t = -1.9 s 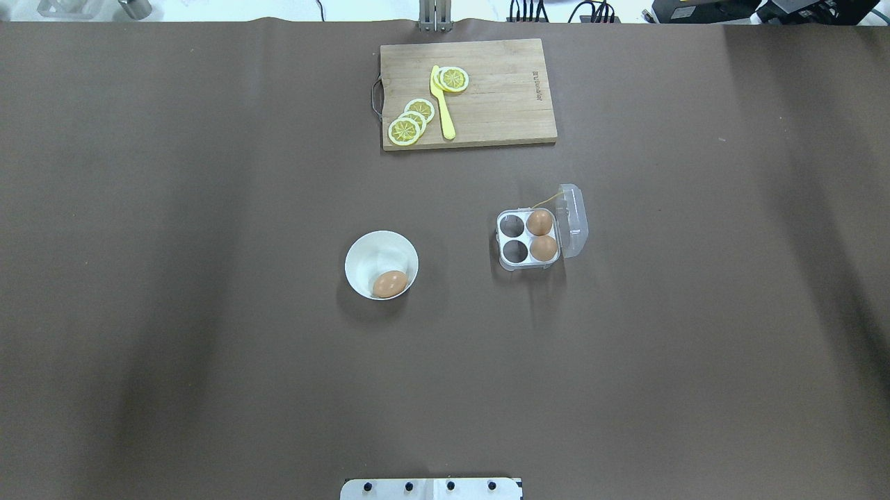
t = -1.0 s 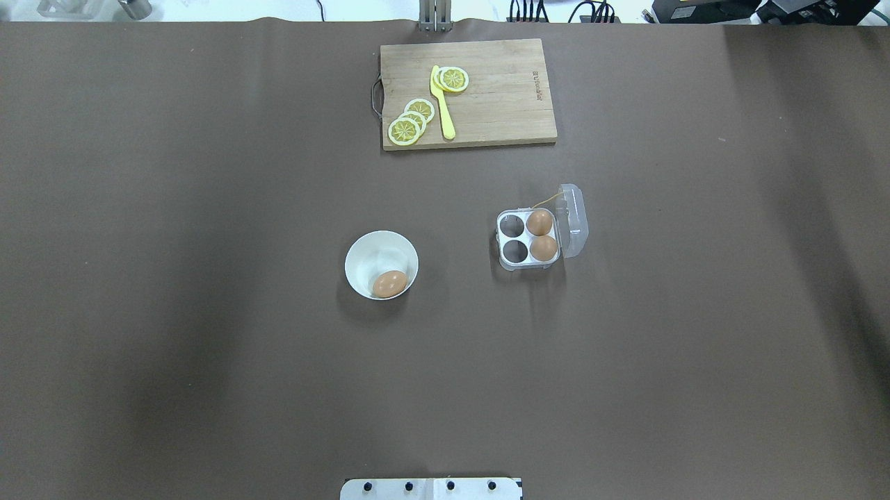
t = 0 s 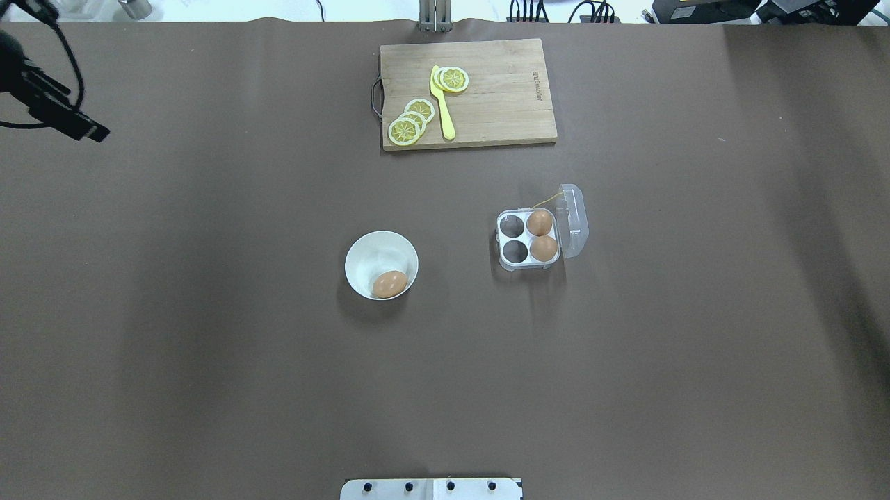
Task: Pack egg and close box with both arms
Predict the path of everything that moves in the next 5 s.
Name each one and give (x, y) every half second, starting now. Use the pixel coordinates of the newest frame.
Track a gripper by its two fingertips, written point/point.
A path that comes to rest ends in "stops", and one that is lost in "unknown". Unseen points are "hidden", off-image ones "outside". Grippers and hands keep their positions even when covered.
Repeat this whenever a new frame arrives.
robot's left gripper: (70, 99)/(105, 136) (201, 141)/(234, 176) (270, 180)/(303, 218) (305, 181)/(338, 218) (340, 196)/(369, 230) (358, 217)/(380, 245) (361, 230)/(382, 259) (365, 237)/(385, 266) (367, 240)/(386, 269) (369, 249)/(389, 279) (373, 260)/(393, 289)

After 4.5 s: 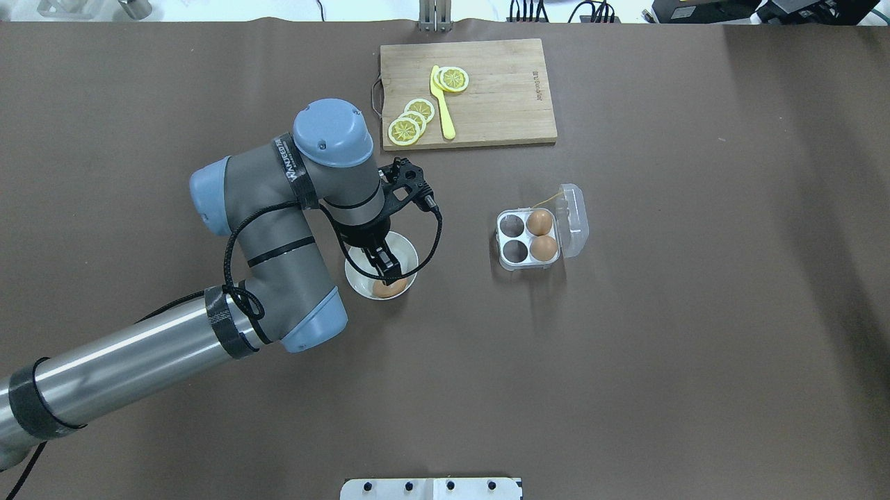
brown egg: (389, 283) (388, 284) (387, 284) (386, 285) (384, 284) (383, 283) (382, 281) (381, 277) (381, 271) (382, 262) (379, 243)
robot's left gripper: (369, 249)/(389, 279) (373, 260)/(393, 289) (374, 264)/(394, 294) (376, 265)/(396, 294) (376, 264)/(396, 293) (374, 263)/(393, 292) (372, 264)/(391, 291) (373, 266)/(389, 290) (376, 266)/(389, 285) (374, 256)/(387, 275) (371, 238)/(384, 258)

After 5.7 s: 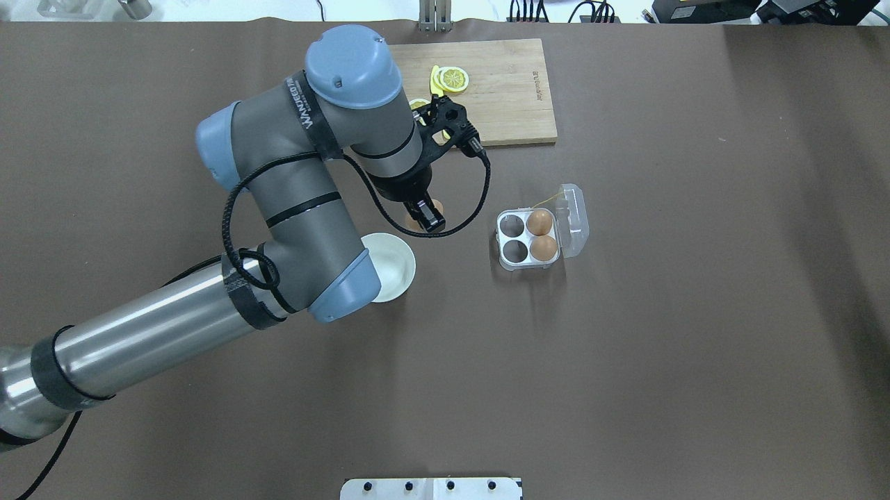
brown egg: (424, 215) (485, 209) (510, 215) (513, 227) (516, 239) (516, 249) stops
robot's left gripper: (448, 197)/(464, 216) (493, 194)/(510, 213) (504, 214)/(520, 234) (504, 220)/(519, 240) (510, 224)/(526, 244) (504, 212)/(536, 249) (475, 167)/(512, 201) (342, 108)/(377, 137) (161, 82)/(197, 107) outside/(27, 124) outside
robot's right gripper: outside outside outside outside outside outside outside outside outside outside (878, 208)/outside

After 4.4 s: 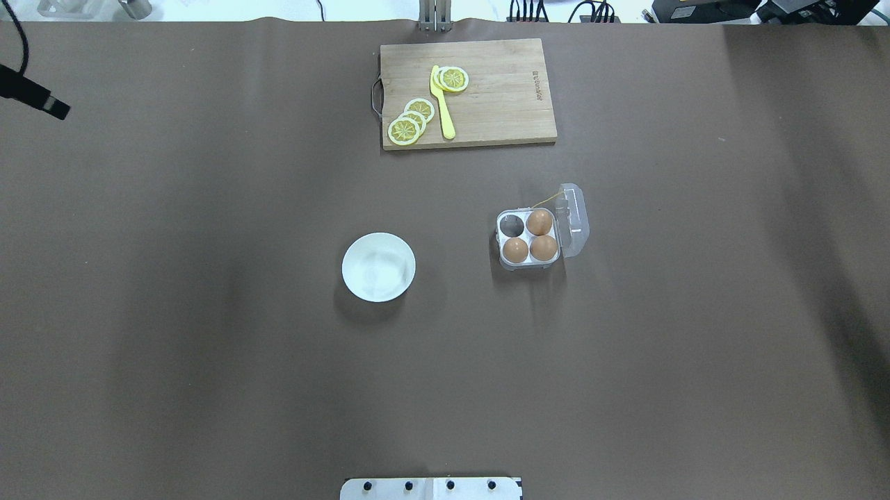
robot's left gripper: (24, 97)/(65, 115) outside outside outside outside outside outside outside outside outside outside
robot's right gripper: outside (883, 210)/outside (862, 201)/outside (787, 189)/(805, 184) (712, 203)/(712, 203) (652, 217)/(652, 217) (621, 211)/(621, 211) (598, 204)/(598, 204) (561, 196)/(561, 196) (528, 170)/(528, 170) (549, 146)/(567, 145)

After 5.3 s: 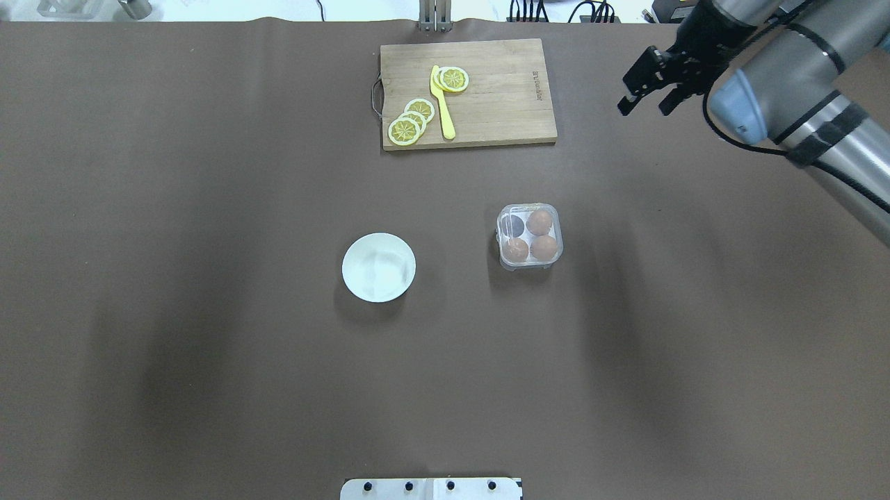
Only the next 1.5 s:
robot's right gripper: (619, 112)/(655, 111) (749, 99)/(791, 92) (877, 130)/outside outside

